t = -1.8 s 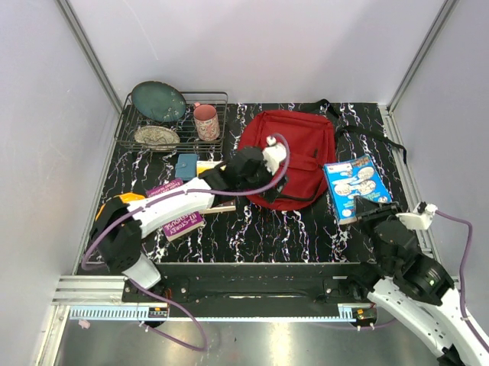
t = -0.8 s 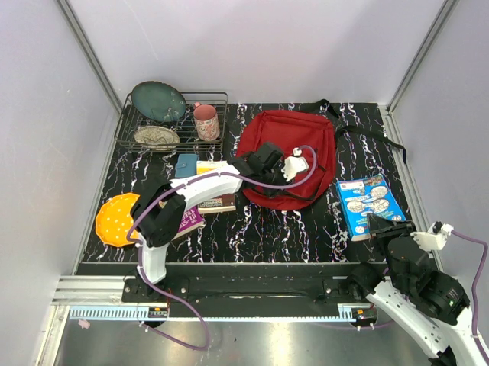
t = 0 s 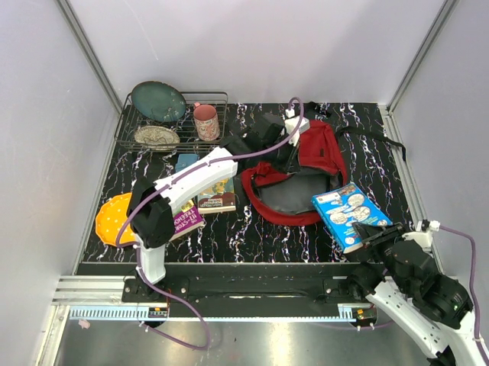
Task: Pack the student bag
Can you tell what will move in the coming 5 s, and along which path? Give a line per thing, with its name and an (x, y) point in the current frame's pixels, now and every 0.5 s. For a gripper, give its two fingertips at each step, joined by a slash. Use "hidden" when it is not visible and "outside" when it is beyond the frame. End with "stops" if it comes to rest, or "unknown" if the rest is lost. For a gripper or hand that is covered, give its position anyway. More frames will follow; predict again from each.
red backpack: (294, 172) (295, 180) (293, 187) stops
blue book: (351, 217) (326, 215) (314, 198) (304, 184) (297, 175) (295, 179) (295, 179) (297, 173) stops
left gripper: (289, 172)/(294, 171) (290, 166)/(295, 163) (291, 163)/(297, 161) (292, 162)/(297, 160) (292, 162)/(297, 160) (290, 161)/(295, 159) (289, 162)/(294, 159) (289, 163)/(294, 160) (289, 164)/(294, 162) (286, 164)/(291, 161) (280, 162)/(285, 165)
right gripper: (353, 223)/(357, 230) (329, 220)/(333, 226) (311, 203)/(314, 209) (298, 191)/(300, 197) (291, 182)/(293, 188) (291, 180)/(295, 189) (291, 180)/(296, 190) (292, 181)/(296, 191) (293, 183)/(295, 192) (296, 186)/(299, 199) (300, 190)/(304, 206)

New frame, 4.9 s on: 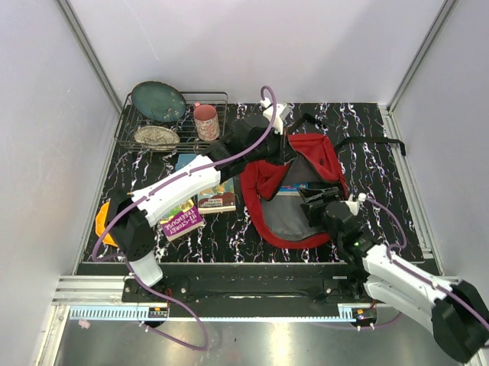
yellow paperback book: (215, 187) (215, 187) (215, 187) (215, 187) (215, 187) (216, 187) (216, 186) (218, 184) (221, 181) (226, 178) (228, 174)
left gripper: (283, 163)/(288, 161) (262, 155)/(267, 188) (223, 154)/(232, 183) (200, 156)/(211, 182) (202, 163)/(214, 189) (203, 167)/(215, 192) (199, 170)/(212, 194) (198, 174)/(210, 193) (204, 176)/(213, 186) (212, 175)/(218, 179) (218, 171)/(221, 175)
right gripper: (299, 189)/(302, 205) (308, 197)/(319, 214) (278, 197)/(293, 209) (249, 192)/(266, 201) (225, 181)/(239, 189) (222, 181)/(234, 188) (224, 181)/(235, 188) (224, 181)/(235, 188) (227, 179)/(238, 185) (230, 176)/(240, 181) (233, 174)/(241, 178)

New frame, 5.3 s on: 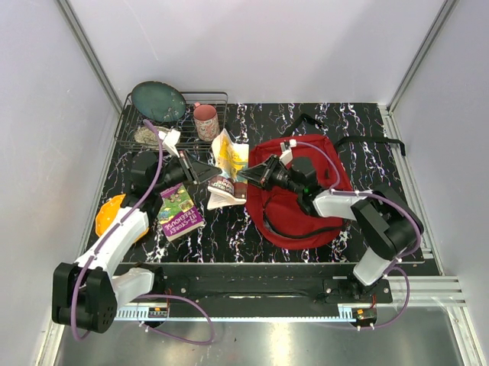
yellow paperback book: (228, 171) (238, 171) (256, 184) (291, 206) (290, 205) (288, 202) (281, 193) (272, 193) (266, 186) (258, 180) (250, 175)
left gripper: (219, 169)/(222, 172) (222, 171)/(226, 175) (243, 169)/(245, 172) (268, 192)/(273, 197) (274, 193)/(279, 198) (278, 193)/(284, 196) (275, 181)/(279, 185) (270, 174)/(273, 177) (264, 173)/(266, 176) (256, 168)/(258, 171) (249, 163)/(251, 167)
right gripper: (238, 172)/(242, 176) (250, 172)/(254, 175) (266, 185)/(270, 189) (299, 208)/(303, 212) (297, 207)/(302, 211) (294, 204)/(299, 208) (289, 197)/(293, 200) (280, 195)/(284, 198) (278, 189)/(282, 193) (281, 187)/(285, 192) (285, 184)/(289, 190)

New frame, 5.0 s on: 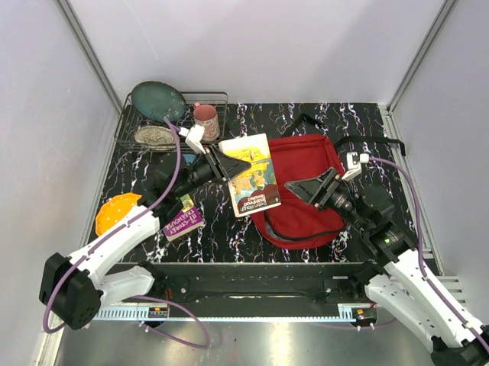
yellow paperback book: (250, 175) (247, 167) (255, 169) (259, 170) (274, 164) (286, 151) (280, 137) (280, 140) (280, 145) (276, 154) (272, 158)
left gripper: (248, 163)/(251, 166) (243, 156)/(246, 159) (250, 157)/(252, 160) (254, 158)/(256, 161) (252, 157)/(254, 161) (247, 161)/(250, 166) (254, 165)/(256, 173) (258, 161)/(260, 168) (262, 158)/(264, 163) stops
right gripper: (285, 184)/(289, 190) (283, 195)/(290, 206) (270, 189)/(276, 199) (268, 181)/(273, 187) (282, 176)/(285, 181) (292, 162)/(295, 167) (292, 151)/(295, 156) (293, 155)/(296, 160) (292, 160)/(296, 165) (287, 167)/(290, 171) (282, 169)/(286, 174)

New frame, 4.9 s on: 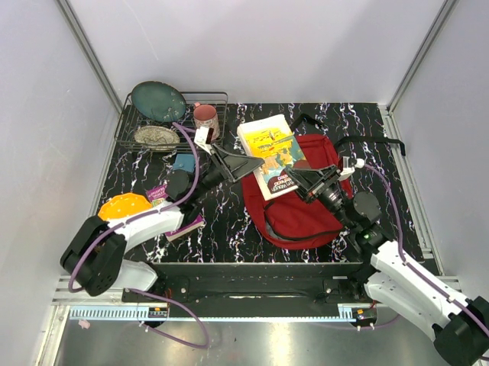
yellow paperback book: (274, 157) (258, 164) (259, 173) (259, 175) (260, 175) (299, 175) (392, 188) (403, 196) (400, 202) (397, 206) (394, 212)
left gripper: (261, 159)/(264, 162) (258, 156)/(261, 160) (248, 155)/(250, 159) (245, 155)/(248, 159) (245, 155)/(247, 159) (248, 152)/(250, 156) (269, 221)/(287, 209) (297, 239)/(319, 227) (307, 246)/(327, 237) (304, 238)/(314, 235) (301, 233)/(309, 231)
right gripper: (284, 169)/(288, 173) (271, 175)/(275, 179) (269, 184)/(273, 188) (266, 189)/(270, 193) (261, 192)/(266, 196) (298, 192)/(302, 197) (380, 201)/(383, 208) (390, 208)/(392, 215) (388, 213)/(391, 220) (386, 218)/(388, 225) (384, 223)/(386, 230)

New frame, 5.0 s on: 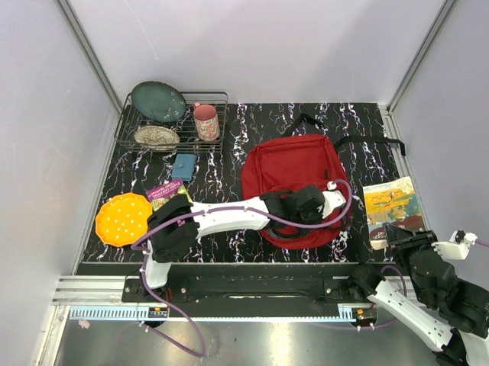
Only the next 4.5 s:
yellow paperback book: (393, 213) (390, 216) (378, 220) (340, 216) (314, 207) (305, 196) (304, 187) (307, 182) (303, 178) hidden
left gripper: (301, 233)/(309, 230) (293, 191)/(300, 186) (299, 169)/(306, 164) (305, 178)/(312, 173) (302, 182)/(309, 177) (302, 182)/(309, 178) (302, 183)/(309, 178) (303, 184)/(309, 179) stops
right gripper: (384, 223)/(386, 230) (382, 227)/(385, 234) (374, 232)/(378, 239) (336, 227)/(341, 233) (309, 217)/(313, 223) (296, 206)/(300, 212) (297, 197)/(301, 204) (302, 194)/(306, 201) (297, 191)/(301, 198) (295, 189)/(298, 197)

